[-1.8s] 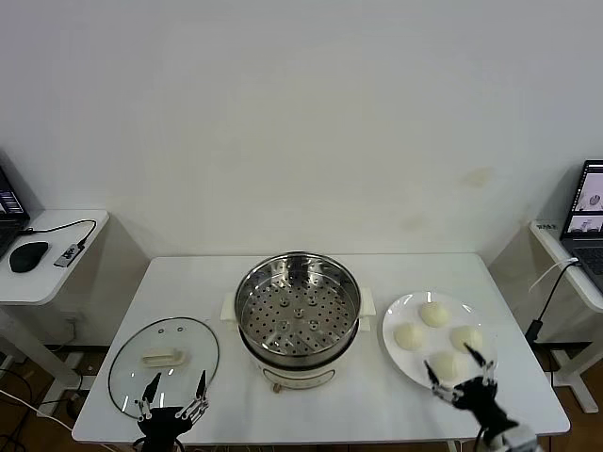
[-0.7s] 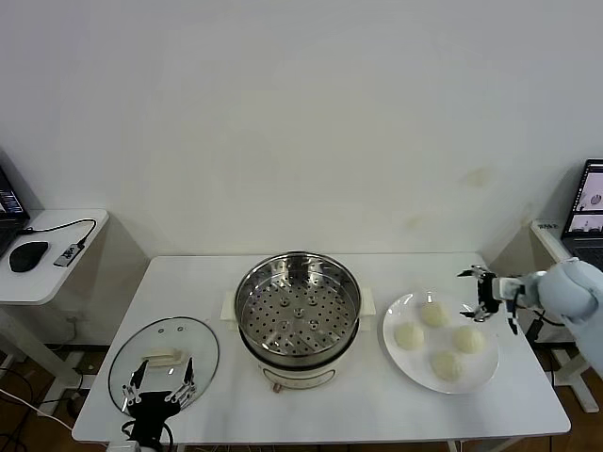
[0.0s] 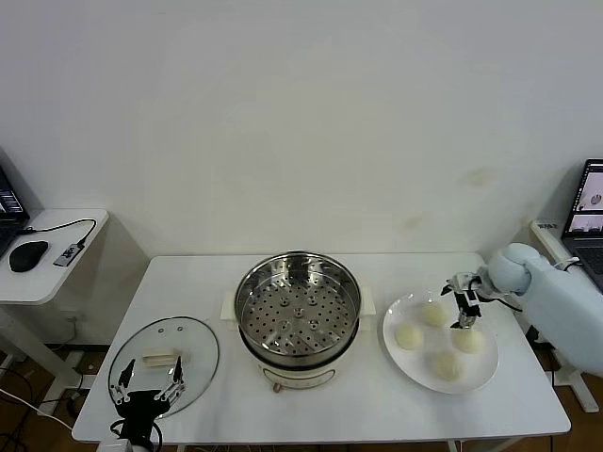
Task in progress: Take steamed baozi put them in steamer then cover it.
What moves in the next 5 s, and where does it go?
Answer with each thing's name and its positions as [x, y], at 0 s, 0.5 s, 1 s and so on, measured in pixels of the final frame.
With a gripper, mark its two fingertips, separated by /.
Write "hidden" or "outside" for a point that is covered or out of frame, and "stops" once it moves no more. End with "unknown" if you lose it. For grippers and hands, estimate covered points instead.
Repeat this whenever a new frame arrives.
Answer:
white baozi: [434, 314] [434, 314] [433, 313] [438, 297] [392, 285] [333, 274] [296, 272] [294, 280] stops
robot's left gripper: [136, 359]/[181, 356] [134, 357]/[179, 354] [132, 357]/[177, 353] [133, 358]/[178, 355] [141, 351]/[184, 349] [140, 350]/[183, 348] [134, 348]/[177, 345] [133, 347]/[177, 344] [132, 343]/[175, 340] [129, 336]/[173, 334] [129, 336]/[173, 334]
robot's right gripper: [443, 298]/[451, 329] [436, 300]/[444, 330] [435, 303]/[440, 325] [439, 285]/[444, 306] [389, 235]/[396, 258] [308, 246]/[324, 266] [280, 274]/[302, 286] [285, 276]/[308, 284] [283, 265]/[315, 279] [341, 249]/[365, 279] [414, 280]/[429, 315]

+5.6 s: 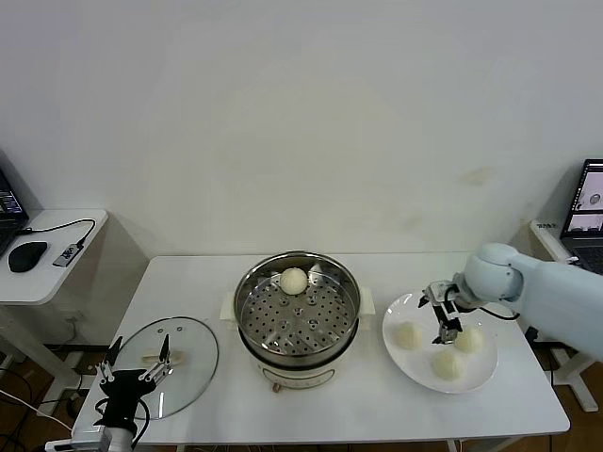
white baozi: [409, 336] [409, 336] [410, 336] [416, 324] [397, 282] [347, 269] [285, 285] [269, 301] [263, 308] stops
robot's left gripper: [123, 336]/[168, 334] [122, 334]/[168, 333] [122, 336]/[168, 333] [123, 334]/[168, 332] [128, 331]/[173, 329] [128, 327]/[173, 325] [127, 324]/[172, 322] [124, 324]/[169, 321] [124, 323]/[169, 320] [126, 324]/[171, 322] [130, 334]/[174, 333]
robot's right gripper: [422, 310]/[433, 344] [410, 319]/[419, 352] [409, 325]/[416, 350] [417, 317]/[423, 339] [401, 261]/[406, 286] [328, 251]/[332, 277] [284, 276]/[287, 301] [267, 292]/[270, 317] [271, 282]/[276, 316] [340, 263]/[355, 298] [426, 292]/[443, 329]

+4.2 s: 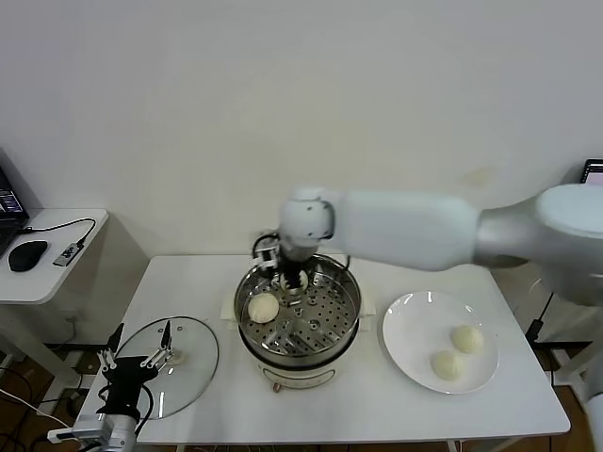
white baozi: [447, 365] [447, 365] [447, 365] [447, 365] [447, 365] [447, 359] [442, 331] [402, 271] [322, 273] [295, 310] [295, 328]
robot's left gripper: [124, 323]/[169, 320] [125, 327]/[170, 325] [134, 337]/[177, 336] [128, 336]/[171, 336] [121, 336]/[165, 336] [123, 334]/[167, 334] [123, 332]/[167, 332] [123, 331]/[167, 331] [116, 329]/[161, 329] [111, 328]/[156, 327] [109, 330]/[155, 328]
robot's right gripper: [291, 269]/[300, 303] [378, 269]/[395, 304] [448, 312]/[463, 349] [460, 344]/[475, 381] [451, 347]/[463, 382] [444, 353]/[452, 377] [444, 320]/[450, 342] [397, 247]/[403, 270] [308, 268]/[322, 290] [287, 308]/[310, 321] [288, 328]/[312, 336]

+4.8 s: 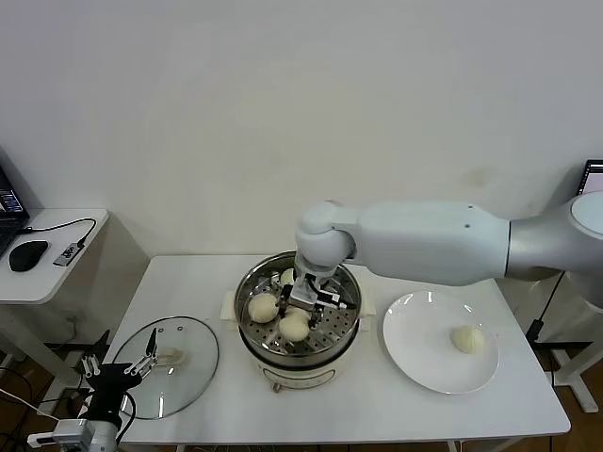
white baozi: [295, 326] [296, 331] [296, 335] stops
white baozi: [467, 339] [467, 339] [467, 339] [467, 339] [467, 339] [467, 339] [468, 339] [468, 339] [462, 320] [432, 289] [370, 266]
robot's left gripper: [110, 329]/[156, 327] [109, 330]/[154, 328] [109, 326]/[155, 325] [116, 323]/[161, 323] [122, 325]/[167, 326] [119, 327]/[164, 327] [118, 328]/[163, 328] [117, 328]/[162, 328] [118, 327]/[163, 327] [123, 326]/[168, 326] [122, 324]/[166, 324]
robot's right gripper: [286, 321]/[310, 330] [283, 329]/[315, 338] [303, 288]/[338, 306] [388, 264]/[410, 296] [454, 291]/[469, 325] [478, 316]/[489, 350] [475, 324]/[484, 357] [470, 328]/[477, 355] [469, 322]/[474, 346] [438, 271]/[442, 295] [367, 249]/[370, 276]

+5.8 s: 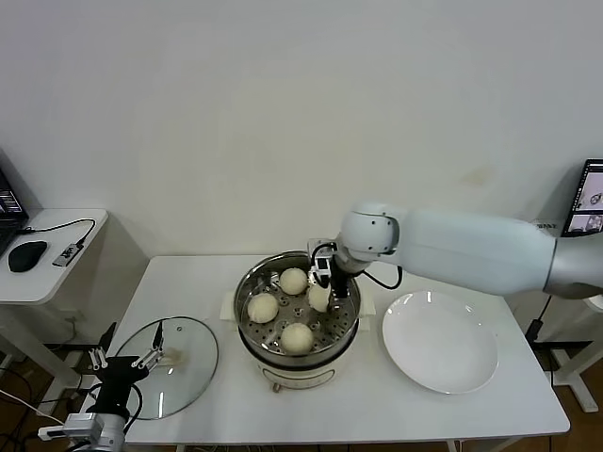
robot's left gripper: [117, 321]/[162, 320] [114, 323]/[159, 322] [114, 321]/[160, 321] [115, 324]/[161, 323] [108, 325]/[155, 328] [92, 338]/[130, 356] [128, 349]/[141, 370] [153, 336]/[160, 357] [157, 334]/[163, 356] [153, 324]/[158, 346] [154, 321]/[160, 340]
robot's right gripper: [327, 286]/[330, 311] [324, 282]/[328, 316] [332, 263]/[332, 299] [341, 235]/[325, 271] [384, 216]/[351, 241] [478, 256]/[436, 264] [526, 297]/[481, 296] [539, 317]/[493, 314] [538, 323]/[493, 320] [529, 329]/[484, 327] [520, 331]/[476, 330]

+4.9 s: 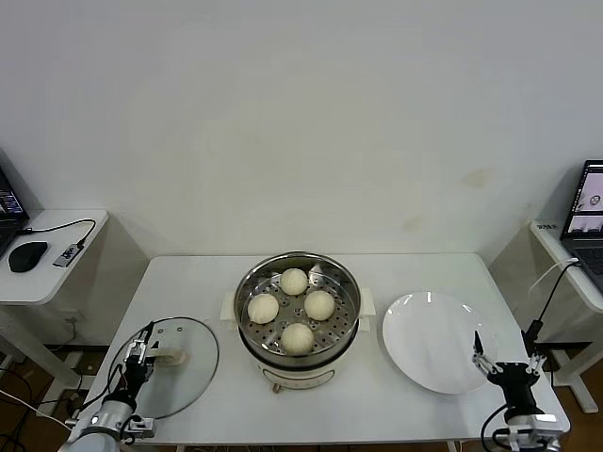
glass lid with cream handle: [164, 368] [163, 365] [145, 357] [148, 324] [179, 301] [242, 297] [281, 300] [296, 301] stops
robot's left gripper: [153, 320]/[159, 341] [158, 328]/[160, 337] [141, 322]/[142, 324] [98, 284]/[99, 287] [170, 257]/[172, 260] [236, 255]/[237, 258] [278, 256]/[278, 258] [293, 261]/[294, 264] [297, 265]/[297, 267] [294, 261]/[296, 273] [264, 263]/[278, 290]
robot's right gripper: [522, 331]/[478, 330] [518, 331]/[475, 332] [516, 327]/[472, 329] [511, 327]/[467, 330] [488, 332]/[445, 336] [476, 334]/[435, 340] [475, 336]/[434, 343] [474, 337]/[434, 345] [473, 338]/[432, 346] stops

